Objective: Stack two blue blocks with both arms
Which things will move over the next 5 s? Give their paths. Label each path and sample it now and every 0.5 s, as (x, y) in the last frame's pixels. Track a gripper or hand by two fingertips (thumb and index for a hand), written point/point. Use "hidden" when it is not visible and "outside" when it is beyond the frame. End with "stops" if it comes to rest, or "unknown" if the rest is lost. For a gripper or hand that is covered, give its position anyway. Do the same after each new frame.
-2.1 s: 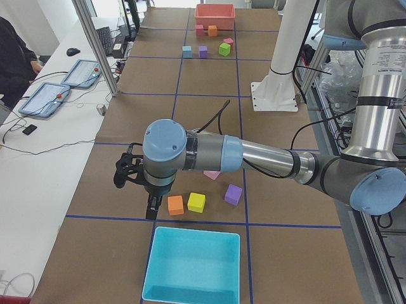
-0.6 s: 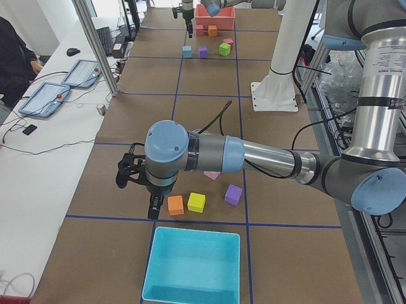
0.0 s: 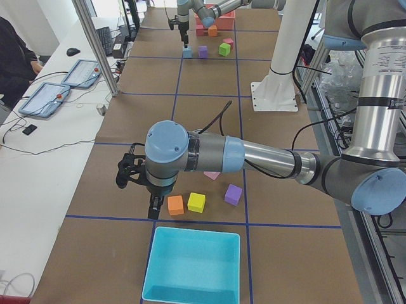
light blue block: (187, 52) (187, 52) (187, 52) (187, 52) (187, 52) (187, 53) (186, 53) (184, 53) (185, 58) (187, 66) (195, 80)
hand on the left: outside outside outside outside outside outside (10, 77)/(9, 80) (14, 77)/(14, 81) (13, 62)/(17, 65) (14, 51)/(22, 55) (23, 53)/(30, 57)
robot's right gripper: (187, 48)/(184, 42) (186, 51)/(183, 45) (187, 51)/(184, 45) (187, 53)/(185, 47) (189, 55)/(186, 48) (189, 55)/(187, 49) (189, 56)/(187, 52) (184, 53)/(182, 50) (181, 55)/(180, 50) (190, 72)/(191, 67) (201, 87)/(202, 82)

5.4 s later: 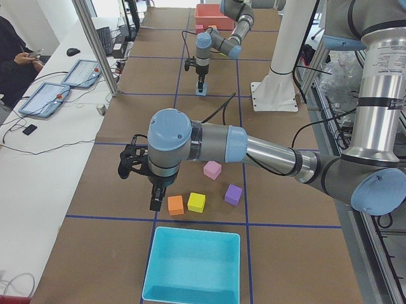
robot's left gripper: (156, 205)/(162, 178) (156, 205)/(162, 178) (156, 205)/(162, 178) (151, 184)/(157, 159) (157, 147)/(160, 127) (165, 143)/(166, 127) (175, 147)/(175, 131) (185, 148)/(185, 134) (192, 153)/(193, 139) (197, 153)/(197, 140) (199, 154)/(200, 141)
robot's right gripper: (202, 92)/(203, 87) (202, 94)/(203, 89) (201, 95)/(202, 87) (188, 80)/(189, 72) (173, 37)/(172, 31) (173, 8)/(171, 2) outside stops

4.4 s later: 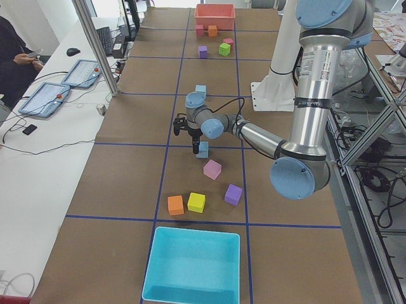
light blue block: (202, 149) (202, 150) (202, 150) (202, 149) (203, 142) (199, 118) (196, 104) (195, 93) (196, 89) (197, 85) (198, 83)
robot's left gripper: (196, 153)/(196, 140) (199, 154)/(199, 141) (200, 155)/(201, 143) (200, 154)/(201, 146) (201, 145)/(202, 137) (197, 120)/(198, 113) (194, 110)/(195, 103) (193, 92)/(193, 86) (196, 83)/(195, 77) (195, 83)/(195, 77) (196, 86)/(197, 81)

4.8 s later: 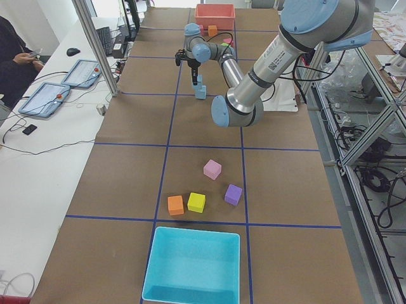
robot's left gripper: (195, 85)/(196, 79) (197, 87)/(198, 81) (199, 87)/(200, 82) (200, 87)/(201, 82) (199, 85)/(201, 76) (183, 80)/(187, 70) (161, 110)/(169, 96) (148, 147)/(160, 130) (155, 174)/(166, 155) (160, 200)/(171, 181) (159, 207)/(170, 186)

